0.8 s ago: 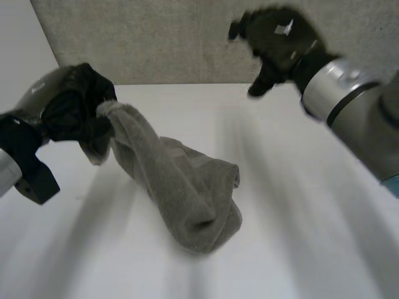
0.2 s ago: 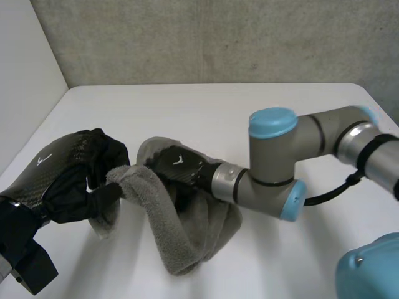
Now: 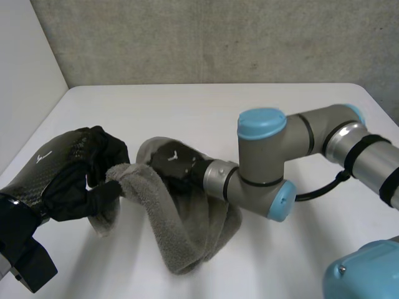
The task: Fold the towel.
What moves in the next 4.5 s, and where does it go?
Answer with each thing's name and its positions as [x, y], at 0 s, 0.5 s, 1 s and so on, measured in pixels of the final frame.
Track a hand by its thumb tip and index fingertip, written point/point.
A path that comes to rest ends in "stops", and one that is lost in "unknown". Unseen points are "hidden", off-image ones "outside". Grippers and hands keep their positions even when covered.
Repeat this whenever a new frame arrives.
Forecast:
gray towel: [171, 202] [198, 201] [218, 206] [213, 146] [190, 108] [218, 179] [217, 180] [215, 181] [223, 172] [229, 165]
left five-fingered robot hand: [119, 188]/[123, 174] [123, 181]/[126, 169] [126, 181]/[131, 165] [126, 186]/[135, 163] [108, 143]/[120, 116] [115, 186]/[123, 171] [114, 187]/[122, 173] [113, 188]/[120, 174] [112, 186]/[118, 173] [111, 185]/[117, 172]
right five-fingered robot hand: [170, 194]/[148, 173] [236, 204]/[214, 181] [269, 204]/[249, 181] [271, 127]/[261, 108] [270, 149]/[254, 121] [246, 253]/[216, 208] [241, 218]/[216, 189] [235, 184]/[216, 171] [262, 159]/[249, 146] [284, 140]/[274, 127]

